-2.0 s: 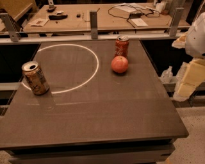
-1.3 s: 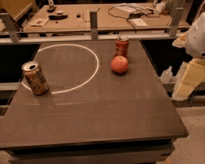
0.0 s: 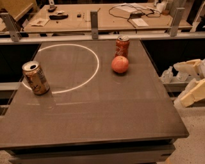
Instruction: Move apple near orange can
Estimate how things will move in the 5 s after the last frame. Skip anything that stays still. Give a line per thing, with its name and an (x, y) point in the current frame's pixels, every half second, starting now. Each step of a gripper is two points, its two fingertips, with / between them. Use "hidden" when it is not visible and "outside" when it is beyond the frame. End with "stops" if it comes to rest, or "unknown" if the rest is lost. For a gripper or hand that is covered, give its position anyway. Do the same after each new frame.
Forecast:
robot gripper: (176, 105)/(175, 66) (172, 101)/(168, 66) (171, 99)/(167, 64) (161, 99)/(162, 67) (151, 99)/(157, 69) (141, 95)/(158, 69) (133, 89)/(158, 69) (126, 85)/(154, 67) (119, 82)/(146, 65) (114, 80)/(140, 64) (112, 78)/(137, 62)

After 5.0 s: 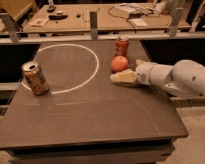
red apple: (120, 64) (120, 64) (120, 63) (118, 63) (114, 61) (110, 61) (105, 61) (95, 62) (82, 66) (66, 71) (50, 77)
robot gripper: (112, 78)/(137, 62) (113, 72)/(127, 62) (113, 70)/(124, 62) (112, 70)/(122, 62) (109, 69)/(118, 61) (105, 69)/(114, 60) (101, 70)/(108, 61) (91, 72)/(99, 61) (78, 77)/(85, 64) (63, 83)/(70, 68) (48, 89)/(54, 72)

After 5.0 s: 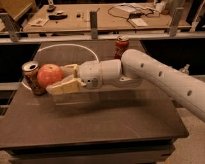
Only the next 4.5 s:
red apple: (50, 77) (49, 81) (48, 86) (48, 90) (48, 93) (47, 97) (46, 100) stops
robot gripper: (48, 89)/(54, 72) (46, 93)/(53, 77) (44, 97)/(51, 81) (44, 101)/(50, 85) (45, 105)/(50, 88) (45, 110)/(49, 92) (45, 113)/(48, 94) (47, 115)/(51, 92) (52, 117)/(60, 84) (56, 119)/(65, 78)

